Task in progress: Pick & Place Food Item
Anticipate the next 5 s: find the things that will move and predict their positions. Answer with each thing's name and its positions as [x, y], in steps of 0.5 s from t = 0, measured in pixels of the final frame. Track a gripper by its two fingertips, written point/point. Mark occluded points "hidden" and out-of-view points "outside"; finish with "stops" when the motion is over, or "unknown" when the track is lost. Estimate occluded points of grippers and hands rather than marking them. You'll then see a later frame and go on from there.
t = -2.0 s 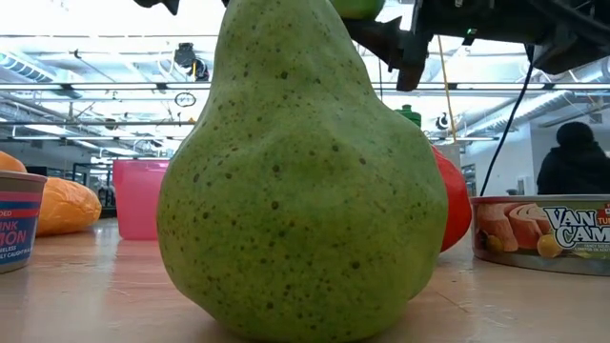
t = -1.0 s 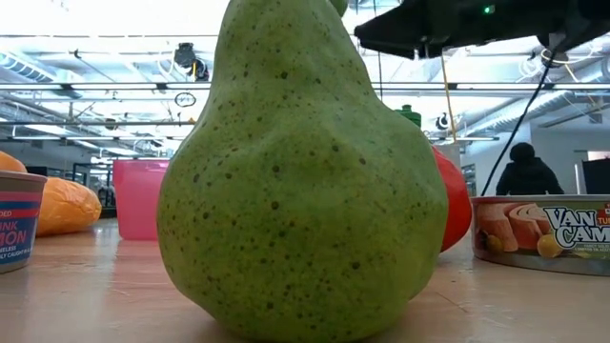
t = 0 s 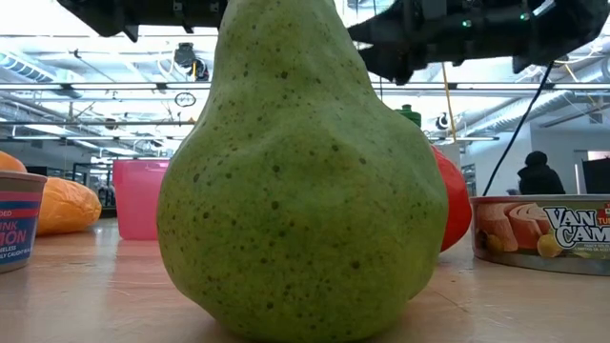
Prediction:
left gripper: [310, 24]/[315, 8] [310, 24]/[315, 8] [310, 21]/[315, 6] outside [300, 34]/[305, 18] [300, 40]/[305, 24] [295, 36]/[300, 20] [279, 43]/[291, 27] [248, 91]/[266, 80] [218, 144]/[241, 137] [204, 170]/[229, 164]
right gripper: [351, 53]/[343, 31] [317, 42]/[307, 12] [315, 62]/[304, 35] [324, 95]/[310, 76] [324, 93]/[310, 74] [324, 93]/[310, 74] [322, 90]/[307, 71] [323, 95]/[308, 74] [324, 88]/[310, 62] [324, 76]/[310, 46] [324, 76]/[310, 46]

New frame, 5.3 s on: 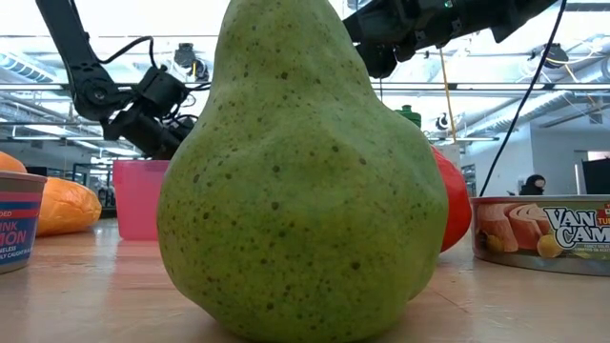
bunch of red grapes: hidden hidden hidden hidden hidden hidden hidden [166, 130] [205, 98] hidden hidden
left gripper: [195, 186]/[221, 181] [187, 186]/[230, 181] [188, 163]/[233, 152] [139, 170]/[177, 162] [76, 186]/[107, 183] [41, 200]/[66, 200] [73, 176]/[91, 176] [166, 71]/[183, 78] [207, 65]/[226, 63] [235, 85]/[254, 79] [244, 103]/[263, 96]

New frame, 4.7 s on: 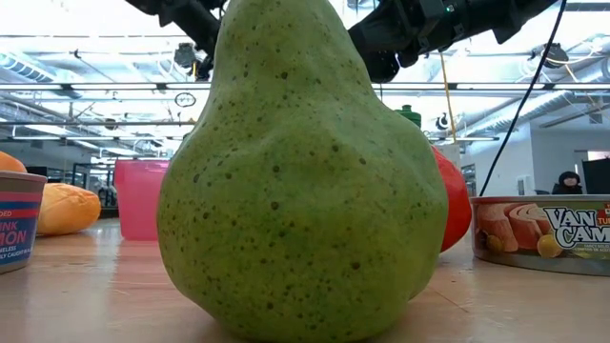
left gripper: [243, 100]/[262, 93] [244, 105]/[263, 98] [241, 111]/[261, 104] [239, 124]/[260, 117] [236, 134]/[258, 127] [234, 141]/[258, 133] [237, 138]/[261, 130] [240, 136]/[264, 126] [228, 159]/[252, 152] [219, 180]/[247, 173] [216, 185]/[247, 179]

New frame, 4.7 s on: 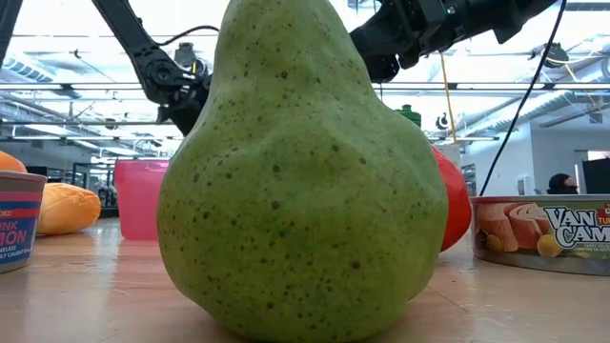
green speckled pear: [301, 176] [301, 176] [301, 176] [301, 176] [301, 176] [301, 176] [301, 176] [301, 176] [301, 176] [291, 177] [280, 178]
left gripper: [217, 185]/[248, 178] [216, 186]/[246, 179] [214, 186]/[245, 181] [213, 186]/[246, 180] [212, 185]/[249, 177] [212, 183]/[253, 175] [219, 145]/[263, 129] [231, 97]/[281, 81] [229, 93]/[284, 76] stops
right gripper: [328, 86]/[315, 58] [328, 86]/[315, 58] [328, 86]/[315, 58] [328, 86]/[315, 59] [328, 87]/[316, 60] [329, 88]/[316, 61] [355, 119]/[362, 95] [386, 57]/[467, 27] [412, 141]/[477, 103] [401, 132]/[454, 119] [391, 124]/[432, 135]

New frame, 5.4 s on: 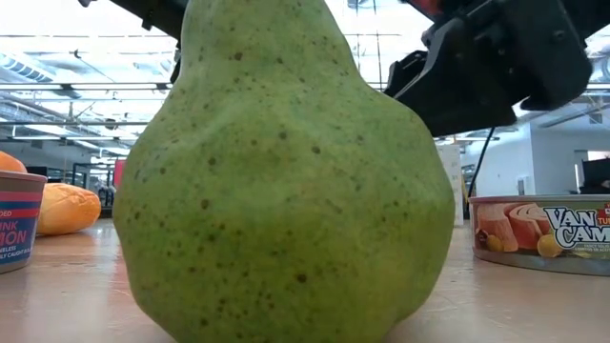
red pepper: hidden hidden hidden hidden hidden [411, 2] [382, 12] [374, 26] [357, 28] [339, 21] [345, 24]
left gripper: [231, 93]/[286, 76] [231, 93]/[286, 76] [231, 93]/[286, 76] [231, 93]/[286, 76] [233, 91]/[287, 73] [247, 77]/[296, 55] [265, 60]/[306, 31] [278, 49]/[311, 17] [293, 43]/[318, 9] [305, 44]/[324, 8] [313, 46]/[328, 12]
right gripper: [362, 138]/[386, 133] [363, 140]/[370, 121] [367, 170]/[376, 157] [371, 179]/[384, 181] [372, 129]/[379, 107] outside [384, 24]/[404, 1] [373, 42]/[396, 8] [354, 50]/[373, 9] [335, 46]/[348, 5] [341, 46]/[358, 3]

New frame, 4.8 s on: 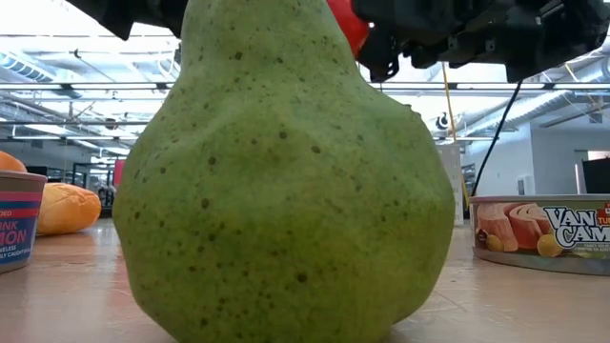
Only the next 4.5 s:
red pepper: [340, 23] [346, 21] [342, 12] [335, 8] [328, 10] hidden hidden hidden hidden hidden
left gripper: [309, 46]/[326, 10] [315, 41]/[329, 12] [316, 32]/[328, 8] [312, 29]/[324, 6] [307, 30]/[319, 8] [275, 83]/[294, 66] [243, 135]/[268, 125] [222, 171]/[253, 164] [215, 183]/[253, 175] [211, 182]/[256, 173]
right gripper: [337, 48]/[351, 6] [342, 41]/[364, 1] [340, 32]/[365, 0] [336, 29]/[353, 0] [329, 30]/[332, 0] [329, 26]/[334, 0] [329, 22]/[337, 0] stops

